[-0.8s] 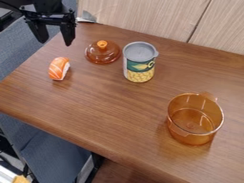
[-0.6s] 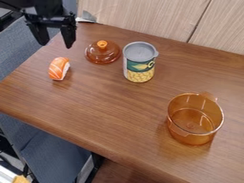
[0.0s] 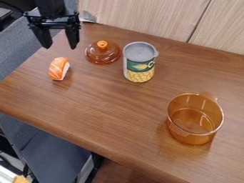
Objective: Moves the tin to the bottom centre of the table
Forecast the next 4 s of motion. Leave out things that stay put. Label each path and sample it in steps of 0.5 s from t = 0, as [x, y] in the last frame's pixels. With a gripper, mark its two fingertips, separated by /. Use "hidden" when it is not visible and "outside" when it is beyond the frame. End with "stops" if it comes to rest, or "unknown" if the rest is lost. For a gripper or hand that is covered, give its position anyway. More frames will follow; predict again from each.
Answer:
corn tin with gray lid: [140, 62] [140, 62] [140, 62] [140, 62] [140, 62] [139, 64] [132, 71] [120, 81] [113, 87]
black robot gripper: [48, 48]/[73, 49] [81, 35]/[106, 36] [115, 35]/[140, 39] [142, 38]/[166, 44] [144, 49]/[167, 57] [134, 54]/[158, 63] [126, 60]/[150, 69] [115, 69]/[139, 79] [109, 74]/[133, 84]

